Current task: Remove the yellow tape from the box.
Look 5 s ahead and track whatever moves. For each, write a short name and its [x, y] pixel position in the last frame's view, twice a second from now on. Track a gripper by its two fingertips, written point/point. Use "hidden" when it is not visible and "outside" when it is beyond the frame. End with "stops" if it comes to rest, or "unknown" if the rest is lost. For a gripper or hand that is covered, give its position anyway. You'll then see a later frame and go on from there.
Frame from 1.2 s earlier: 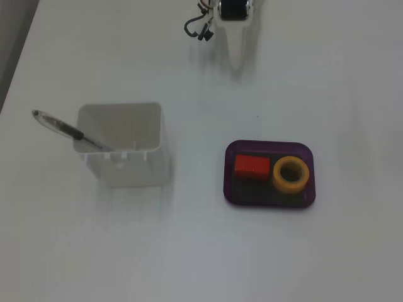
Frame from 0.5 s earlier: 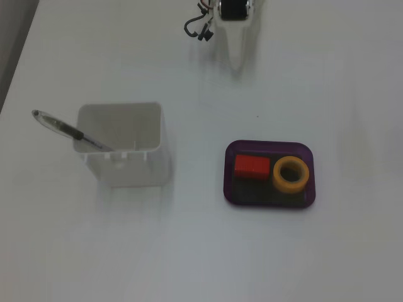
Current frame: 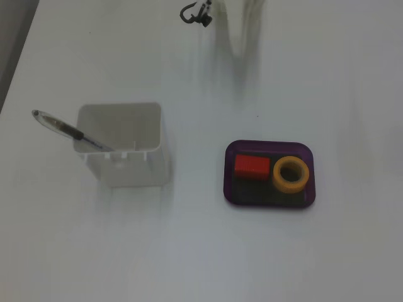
yellow tape roll: [291, 174] [291, 174] [291, 174] [291, 174] [291, 174] [293, 169] [295, 164] [261, 126] [234, 96] stops
gripper: [236, 48]/[235, 48] [237, 58]/[239, 60] [267, 99]/[274, 108] [278, 137]/[286, 146] [280, 151]/[287, 160] [278, 153]/[282, 159] [290, 151]/[290, 152] [269, 85]/[269, 85] [229, 86]/[229, 86] [230, 84]/[230, 85] [231, 63]/[232, 71]

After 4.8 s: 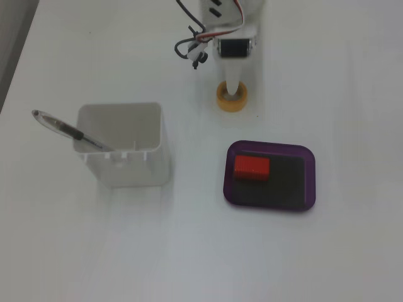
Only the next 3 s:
gripper: [231, 79]/[232, 88] [229, 36]/[230, 40] [230, 67]/[228, 70] stops

